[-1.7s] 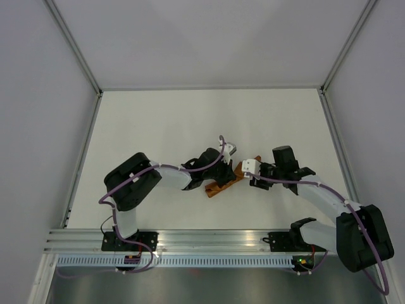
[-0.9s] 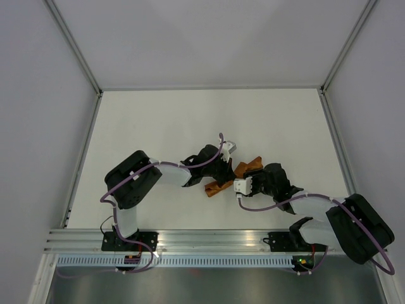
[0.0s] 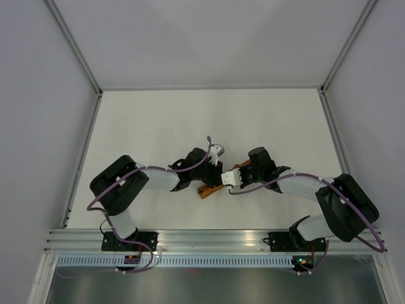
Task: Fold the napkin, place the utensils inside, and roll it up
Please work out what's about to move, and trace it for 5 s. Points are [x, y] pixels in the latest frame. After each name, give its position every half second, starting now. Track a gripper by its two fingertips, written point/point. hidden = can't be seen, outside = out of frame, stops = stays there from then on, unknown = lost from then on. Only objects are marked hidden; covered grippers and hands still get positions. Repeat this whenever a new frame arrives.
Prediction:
robot's left gripper: [222, 179]/[226, 181] [201, 177]/[207, 180] [200, 174]/[207, 176] [198, 171]/[204, 173] [208, 165]/[215, 170] [223, 166]/[229, 173] [225, 168]/[231, 175] [224, 166]/[229, 172] [220, 166]/[226, 173] [222, 168]/[227, 173] [224, 170]/[227, 173]

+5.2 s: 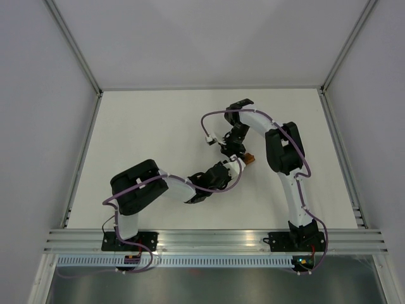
orange-brown cloth napkin: [228, 171] [228, 169] [230, 169] [233, 167] [236, 167] [240, 166] [242, 166] [242, 165] [244, 166] stops
robot's left gripper: [224, 170]/[227, 173] [224, 168]/[226, 171] [227, 168]/[230, 171] [232, 167]/[235, 169] [239, 166]/[242, 166] [241, 165]/[245, 165] [243, 164]/[246, 164] [243, 164]/[246, 164] [244, 164]/[249, 163] [242, 166]/[249, 165] [242, 167]/[250, 167]
robot's right gripper: [234, 168]/[233, 163] [236, 152]/[237, 143] [247, 135]/[252, 125] [261, 143]/[269, 133] [263, 149]/[270, 144] [259, 159]/[261, 157] [254, 148]/[257, 147] [250, 144]/[252, 142] [245, 143]/[247, 141] stops

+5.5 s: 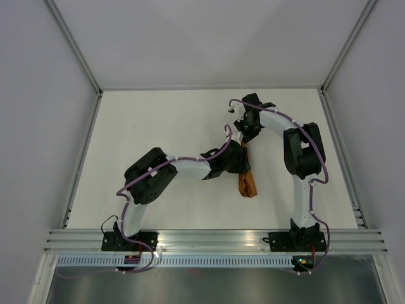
robot's left gripper: [241, 167]/[250, 168] [241, 167]/[250, 168] [241, 167]/[250, 168] [242, 165]/[252, 167] [240, 163]/[250, 166] [237, 164]/[247, 167] [229, 154]/[240, 156] [228, 159]/[238, 160] [234, 159]/[245, 160] [237, 157]/[248, 158] [238, 159]/[250, 161]
robot's right gripper: [245, 142]/[247, 141] [245, 142]/[247, 141] [246, 142]/[247, 141] [246, 142]/[248, 141] [245, 143]/[250, 140] [246, 140]/[252, 137] [257, 134]/[263, 131] [259, 151]/[264, 149] [258, 151]/[262, 149] [258, 150]/[262, 148] [261, 150]/[265, 148]

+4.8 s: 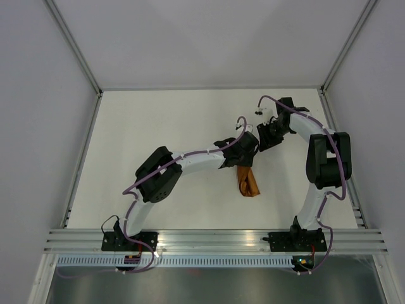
orange-brown cloth napkin: [246, 168] [244, 169] [238, 168] [234, 172] [232, 176] [231, 178] [230, 180] [229, 178] stops
robot's left gripper: [238, 159]/[249, 161] [237, 161]/[248, 164] [244, 164]/[244, 164] [239, 172]/[239, 172] [236, 179]/[237, 180] [232, 176]/[237, 182] [227, 158]/[235, 166] [217, 155]/[228, 159] [216, 152]/[228, 155] stops
robot's right gripper: [260, 150]/[264, 148] [262, 150]/[266, 148] [262, 150]/[266, 149] [269, 151]/[272, 149] [268, 160]/[271, 156] [268, 166]/[270, 157] [263, 179]/[263, 167] [253, 186]/[250, 175] [249, 190]/[247, 182] [247, 184]/[247, 182] [247, 187]/[246, 182]

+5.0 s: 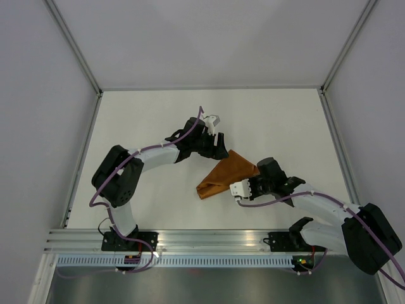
orange-brown cloth napkin: [228, 175] [228, 175] [227, 174] [227, 174] [226, 173] [223, 172] stops
robot's left gripper: [216, 152]/[228, 155] [215, 151]/[227, 155] [215, 151]/[226, 154] [215, 151]/[226, 154] [215, 152]/[226, 155] [214, 152]/[225, 155] [195, 138]/[209, 139] [182, 154]/[195, 155] [221, 162]/[234, 170] [223, 164]/[236, 172] [225, 172]/[230, 176]
robot's right gripper: [247, 186]/[246, 181] [246, 190]/[244, 184] [242, 186]/[241, 182] [242, 184]/[242, 184] [241, 182]/[241, 182] [236, 173]/[236, 173] [224, 167]/[224, 167] [224, 148]/[224, 148] [223, 136]/[223, 136] [251, 113]/[251, 113] [258, 123]/[258, 123]

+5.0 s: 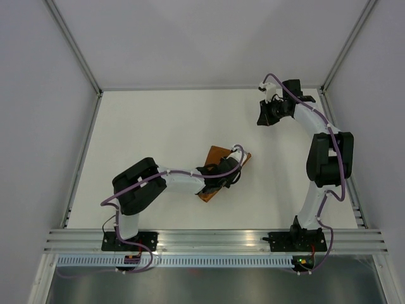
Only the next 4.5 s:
orange-brown cloth napkin: [221, 170] [221, 173] [220, 177] [218, 180] [217, 181] [216, 182] [217, 184] [220, 187] [224, 190] [227, 191]
robot's left gripper: [225, 172]/[230, 176] [227, 173]/[227, 173] [229, 184]/[229, 184] [224, 188]/[224, 188] [223, 191]/[223, 191] [221, 191]/[222, 190] [211, 173]/[216, 173] [176, 161]/[184, 160] [200, 172]/[209, 179] [221, 181]/[228, 191]
robot's right gripper: [258, 123]/[258, 123] [259, 132]/[259, 132] [243, 181]/[243, 171] [234, 191]/[231, 178] [230, 191]/[227, 180] [226, 187]/[226, 186] [227, 186]/[226, 185] [229, 185]/[229, 184] [232, 192]/[232, 191] [234, 194]/[233, 193]

